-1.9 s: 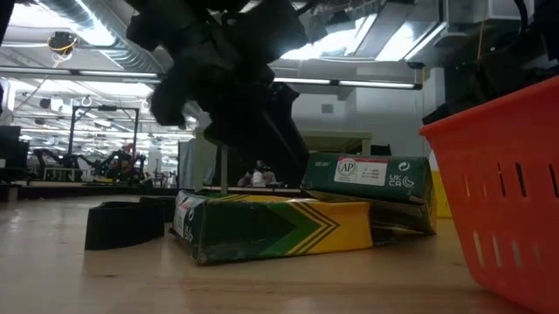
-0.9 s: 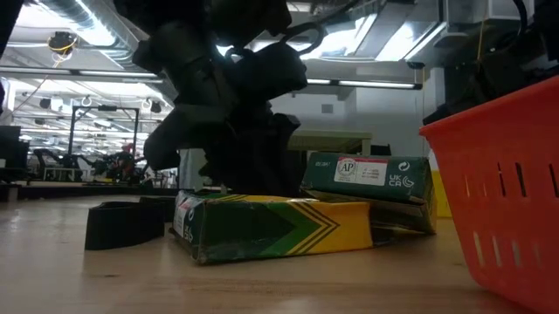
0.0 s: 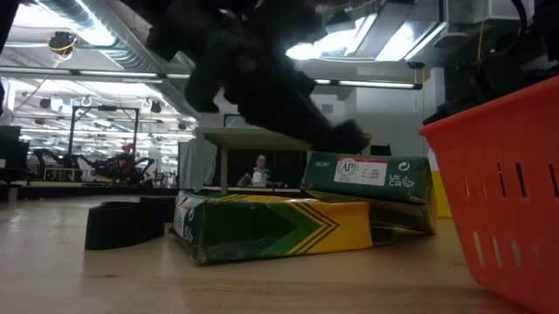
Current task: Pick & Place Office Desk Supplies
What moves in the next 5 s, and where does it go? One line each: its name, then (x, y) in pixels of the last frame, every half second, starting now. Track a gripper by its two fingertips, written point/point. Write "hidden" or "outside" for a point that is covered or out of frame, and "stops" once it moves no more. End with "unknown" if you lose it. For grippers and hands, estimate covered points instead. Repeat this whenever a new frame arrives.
black elastic band: (346, 140) (384, 23) (426, 48) (444, 66) (444, 63) (448, 49) (463, 5) (463, 16) (462, 21) hidden hidden
left gripper: (339, 147)/(344, 140) (377, 9)/(383, 3) (428, 31)/(432, 24) (447, 61)/(451, 54) (456, 51)/(459, 44) (465, 35)/(468, 29) (472, 0)/(475, 0) (472, 0)/(475, 0) (479, 0)/(482, 0) (504, 21)/(505, 19) (540, 75)/(537, 68)
right gripper: (424, 120)/(437, 112) (424, 122)/(437, 112) (424, 122)/(437, 112) (425, 120)/(437, 112) (456, 84)/(466, 71) (480, 48)/(488, 32) (475, 25)/(484, 7) (472, 41)/(480, 20) (487, 51)/(499, 22) (511, 57)/(527, 16) outside

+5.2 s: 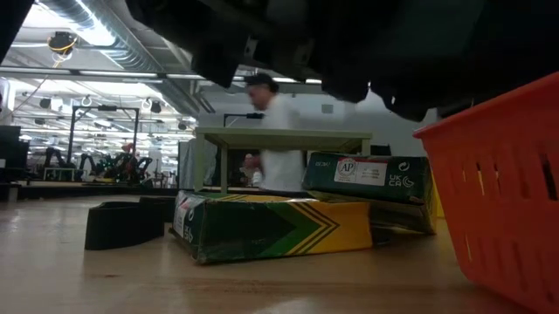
black elastic band: (162, 208) (162, 208) (162, 208) (162, 208) (162, 208) (172, 191) (197, 148) (315, 25) hidden hidden hidden
left gripper: (555, 96)/(550, 87) (533, 19)/(524, 10) (305, 94)/(305, 86) (198, 153)/(205, 147) (170, 194)/(183, 188) (168, 197)/(183, 192) (187, 150)/(196, 144) (323, 14)/(329, 8) (474, 45)/(478, 39) (540, 71)/(543, 64) (546, 74)/(548, 67)

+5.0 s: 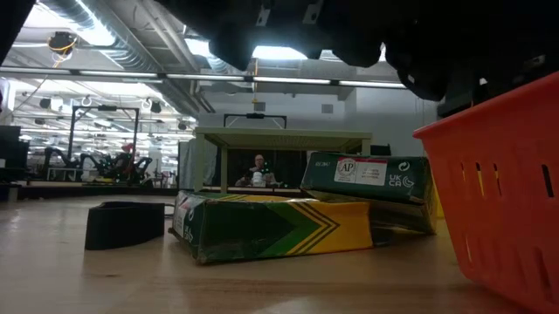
black binder clip: (178, 209) (178, 209) (178, 209) (178, 209) (178, 209) (178, 209) (177, 208) (177, 206) (178, 207) (193, 198) (262, 121)
left gripper: (546, 74)/(548, 67) (546, 100)/(548, 93) (540, 110)/(540, 99) (522, 98)/(519, 87) (384, 135)/(394, 126) (278, 168)/(285, 160) (216, 189)/(221, 182) (207, 196)/(216, 187) (194, 208)/(208, 198) (203, 205)/(214, 197) (265, 125)/(274, 118)

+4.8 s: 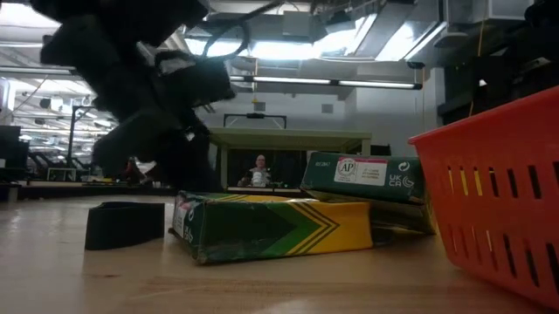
black binder clip: (208, 189) (316, 52) hidden hidden hidden hidden hidden hidden hidden hidden hidden
left gripper: (213, 199)/(223, 192) (336, 40)/(343, 35) (433, 1)/(438, 0) (527, 11)/(530, 6) (544, 44)/(543, 34) (533, 31)/(529, 19) (433, 89)/(443, 78) (362, 146)/(370, 137) (309, 111)/(324, 98) (253, 121)/(270, 104) (194, 159)/(211, 142)

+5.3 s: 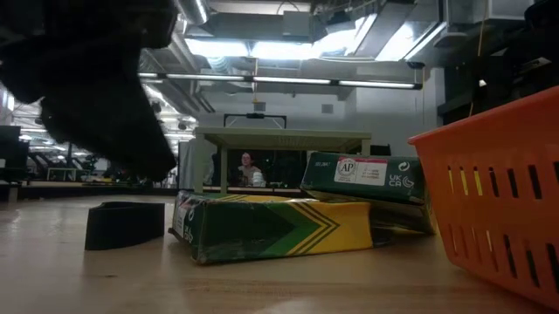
black elastic band: (124, 225) (124, 225) (132, 218) (138, 216) (145, 213) (151, 211) (157, 209) (163, 207) (181, 196) (247, 149) (362, 120)
left gripper: (159, 181)/(176, 164) (131, 209)/(152, 197) (136, 222)/(159, 216) (138, 223)/(159, 216) (140, 224)/(159, 216) (143, 223)/(160, 215) (152, 215)/(166, 208) (161, 207)/(172, 201) (180, 191)/(188, 185) (240, 140)/(246, 134) (354, 110)/(359, 104)

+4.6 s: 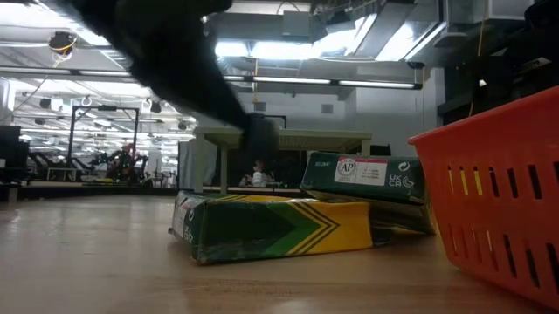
black elastic band: (260, 140) (388, 116) (515, 92) hidden hidden hidden hidden hidden hidden hidden hidden
left gripper: (252, 130)/(258, 124) (379, 105)/(384, 99) (507, 80)/(511, 73) (531, 91)/(535, 81) (550, 100)/(554, 87) outside outside (236, 87)/(225, 63) (231, 83)/(221, 62) (235, 74)/(225, 57) (244, 67)/(231, 52)
right gripper: outside outside outside outside outside outside (507, 39)/(524, 10) (464, 42)/(483, 15) (421, 63)/(434, 39) (373, 60)/(373, 37) (333, 44)/(327, 21)

